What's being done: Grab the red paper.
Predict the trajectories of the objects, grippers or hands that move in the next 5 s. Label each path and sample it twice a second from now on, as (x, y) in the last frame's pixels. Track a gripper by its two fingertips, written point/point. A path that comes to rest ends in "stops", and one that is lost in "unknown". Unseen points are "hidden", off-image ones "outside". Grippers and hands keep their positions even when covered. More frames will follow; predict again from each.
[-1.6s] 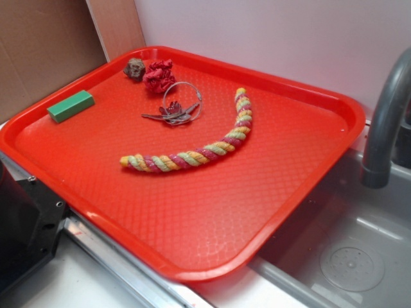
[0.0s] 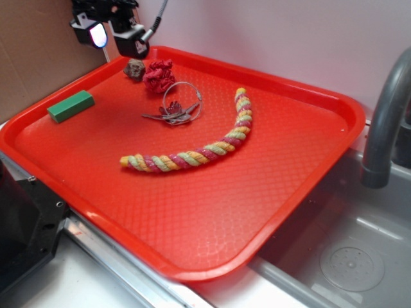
crumpled red paper: (159, 76) (159, 76) (159, 76) (159, 76) (159, 76) (159, 76) (164, 72) (168, 68) (166, 69) (160, 67) (153, 46)
robot's right gripper: (103, 47)/(137, 55) (116, 71)/(149, 79) (129, 91)/(163, 94) (136, 90)/(173, 86) (136, 87)/(173, 82) (143, 84)/(179, 77) (149, 75)/(185, 66) (160, 81)/(195, 73) (164, 81)/(191, 76) (157, 90)/(185, 84) (136, 39)/(170, 32)

